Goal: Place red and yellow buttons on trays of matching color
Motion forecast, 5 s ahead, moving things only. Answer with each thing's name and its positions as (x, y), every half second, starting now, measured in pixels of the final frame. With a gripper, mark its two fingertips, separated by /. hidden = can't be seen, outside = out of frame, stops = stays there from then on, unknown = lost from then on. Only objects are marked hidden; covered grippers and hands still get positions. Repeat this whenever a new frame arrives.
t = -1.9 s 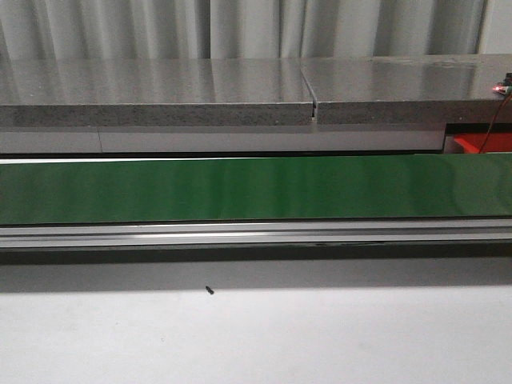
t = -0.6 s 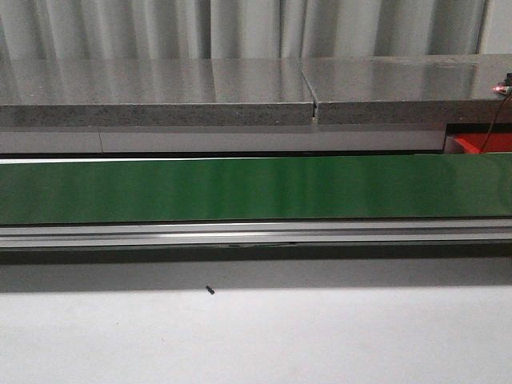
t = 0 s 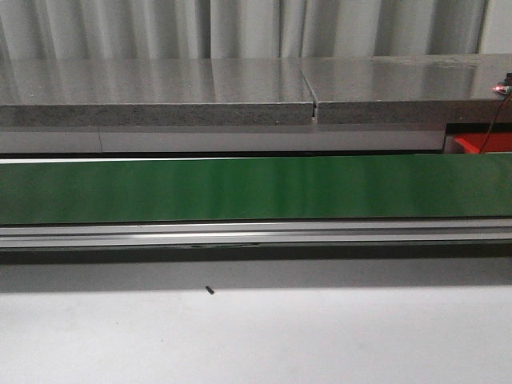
red mushroom button with blue base: hidden hidden hidden hidden (5, 166) (31, 164) (57, 162) (85, 161) (115, 160) (147, 160) (179, 159)

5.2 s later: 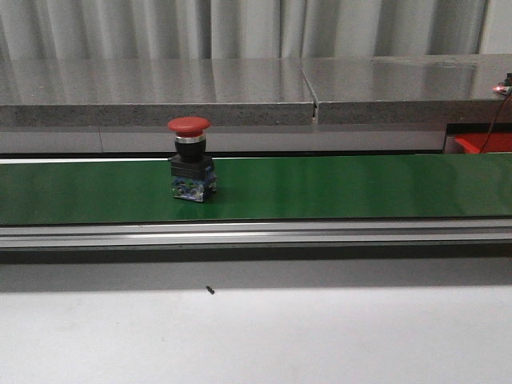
red mushroom button with blue base: (192, 159) (222, 158) (250, 158) (280, 158) (310, 157) (342, 156) (376, 156) (407, 155) (438, 154) (462, 154) hidden
red mushroom button with yellow tab: hidden hidden hidden hidden (1, 172) (16, 170) (41, 167) (70, 165) (100, 164) (130, 163) (161, 163)
robot's right gripper: outside outside outside outside outside outside outside (472, 53)/outside (432, 106)/(499, 108) (447, 131)/(485, 130) (483, 93)/outside

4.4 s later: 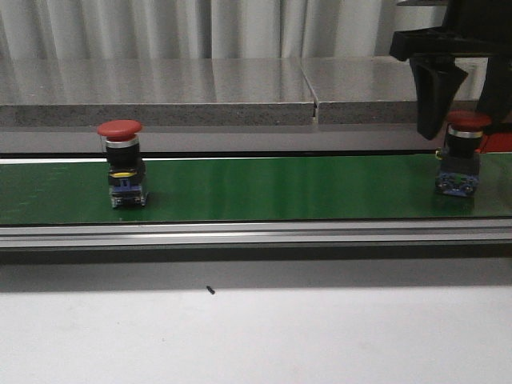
red mushroom button with yellow tab: (124, 163) (155, 163) (186, 162) (217, 162) (246, 161) (274, 161) (302, 161) (333, 160) (365, 159) (393, 159) (415, 158)
robot's right gripper: (434, 128)/(482, 127) (469, 115)/(504, 114) outside outside outside outside outside outside (450, 25)/(501, 35) (394, 85)/(439, 89) (402, 141)/(430, 139)

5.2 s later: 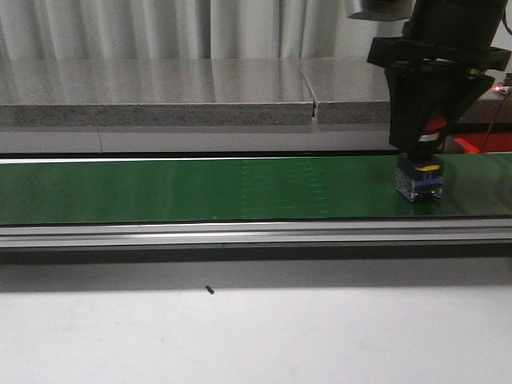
red mushroom button with yellow tab: (422, 158) (480, 90) hidden hidden hidden hidden hidden hidden hidden hidden hidden
robot's right gripper: (404, 140)/(429, 138) (464, 70)/(494, 71) outside outside outside outside (508, 127)/outside outside outside outside outside

